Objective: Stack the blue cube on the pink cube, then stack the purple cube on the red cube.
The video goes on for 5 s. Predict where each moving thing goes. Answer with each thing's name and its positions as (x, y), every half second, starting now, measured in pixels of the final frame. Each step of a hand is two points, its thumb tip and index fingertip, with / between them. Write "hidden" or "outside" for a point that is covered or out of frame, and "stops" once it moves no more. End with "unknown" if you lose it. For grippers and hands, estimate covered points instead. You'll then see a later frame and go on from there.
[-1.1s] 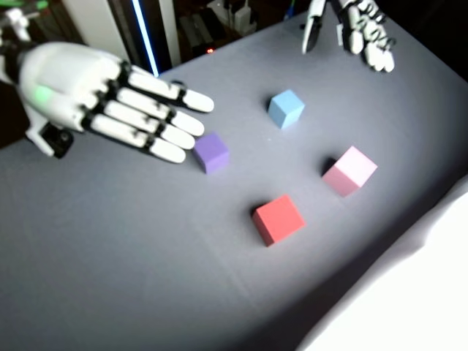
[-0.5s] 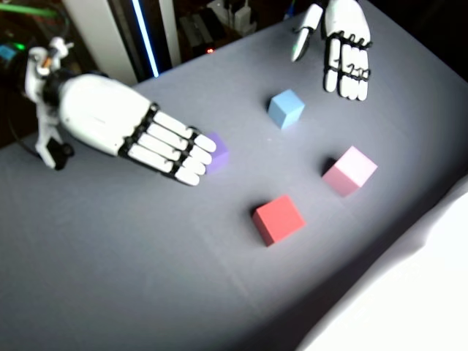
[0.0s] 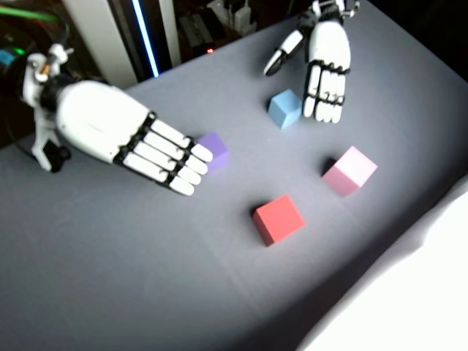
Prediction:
light blue cube: (286, 109) (288, 109) (320, 116) (357, 126) (369, 144) (366, 155) (367, 159) stops
purple cube: (211, 152) (211, 152) (211, 152) (211, 152) (211, 152) (211, 152) (211, 152) (211, 151) (206, 142) (201, 134) hidden
left hand: (148, 137)/(211, 157) (145, 141)/(209, 161) (145, 142)/(209, 162) (146, 142)/(210, 163) (148, 143)/(211, 163) (148, 141)/(212, 161) (161, 135)/(222, 150) (180, 140)/(227, 158) (186, 139)/(223, 160) (185, 126)/(230, 139) (184, 119)/(240, 121)
right hand: (266, 74)/(307, 116) (275, 95)/(294, 125) (307, 103)/(326, 135) (341, 112)/(367, 148) (350, 135)/(380, 166) (337, 140)/(389, 174) (333, 107)/(405, 131) (336, 75)/(403, 81) (333, 64)/(393, 64) (332, 61)/(388, 59) (335, 58)/(391, 53)

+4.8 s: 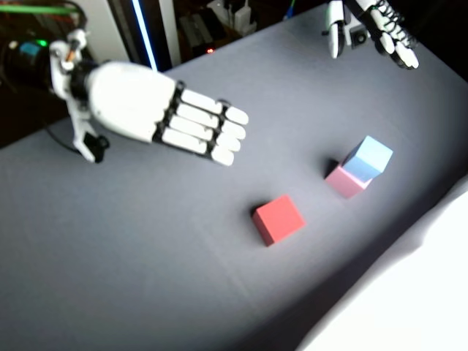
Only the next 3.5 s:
left hand: (186, 118)/(247, 120) (179, 121)/(230, 121) (193, 128)/(239, 134) (207, 136)/(249, 146) (238, 163)/(280, 180) (258, 179)/(310, 201) (260, 179)/(329, 204) (263, 179)/(348, 207)
right hand: (335, 58)/(390, 53) (336, 58)/(391, 53) (337, 58)/(392, 55) (337, 58)/(392, 57) (334, 64)/(388, 66) (330, 68)/(384, 72) stops

